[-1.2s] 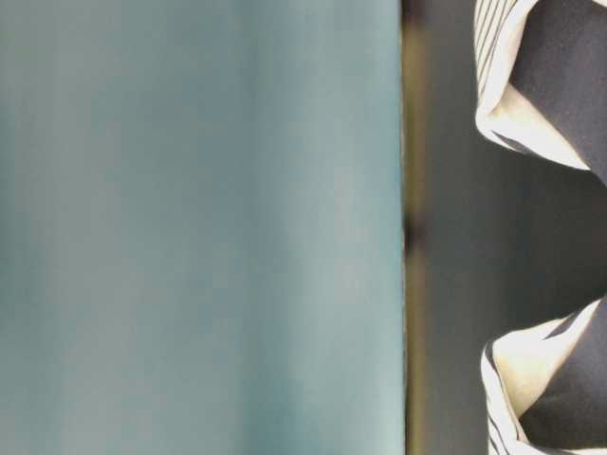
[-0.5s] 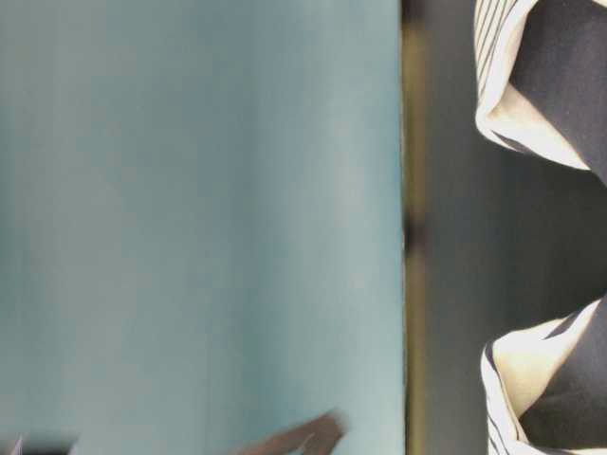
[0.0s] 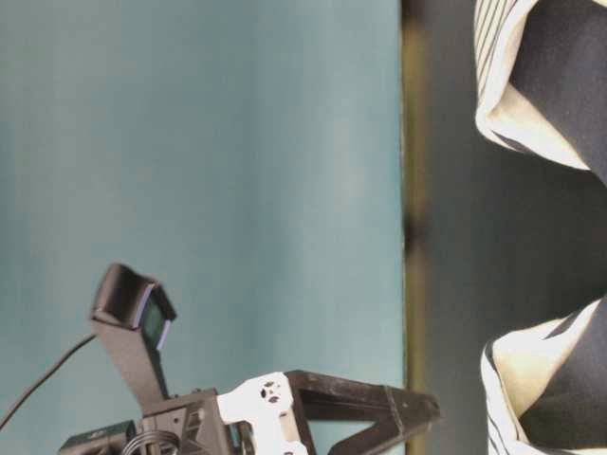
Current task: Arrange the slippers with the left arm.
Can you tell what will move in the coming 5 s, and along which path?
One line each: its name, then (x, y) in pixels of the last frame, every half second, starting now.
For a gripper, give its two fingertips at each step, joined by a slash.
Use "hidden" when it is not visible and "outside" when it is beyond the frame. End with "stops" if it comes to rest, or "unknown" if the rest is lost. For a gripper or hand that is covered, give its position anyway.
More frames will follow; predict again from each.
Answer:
navy slipper with striped lining: (556, 389) (556, 389) (556, 389) (557, 395) (503, 355) (514, 332) (543, 334) (543, 338) (543, 334) stops
black and white robot gripper: (441, 413)/(434, 400) (495, 403)/(468, 436) (543, 426)/(534, 419) (529, 433)/(523, 428) (459, 356)/(453, 352) (466, 325)/(460, 321) (499, 329)/(493, 326) (516, 334)/(509, 332) (522, 313)/(478, 307) (418, 201)/(347, 168) (486, 106)/(423, 82)

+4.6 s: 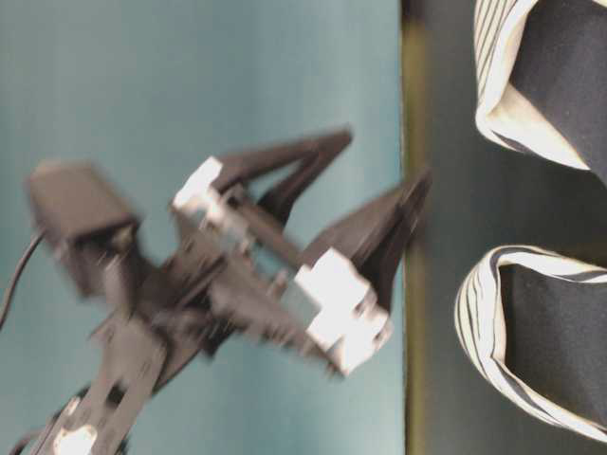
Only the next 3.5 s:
navy slipper with striped lining: (542, 334) (542, 334) (542, 334) (542, 334) (542, 335) (542, 340) (543, 349) (543, 358)
navy slipper with striped lining: (548, 81) (551, 78) (546, 78) (501, 90) (517, 142) (543, 171) (544, 177) (545, 183)
black and white robot gripper: (430, 172)/(351, 134) (502, 87)/(444, 67) (544, 24)/(509, 19) (482, 49)/(475, 48) (499, 117)/(492, 116) (527, 149)/(519, 149) (536, 161)/(528, 161) (537, 172)/(529, 173)

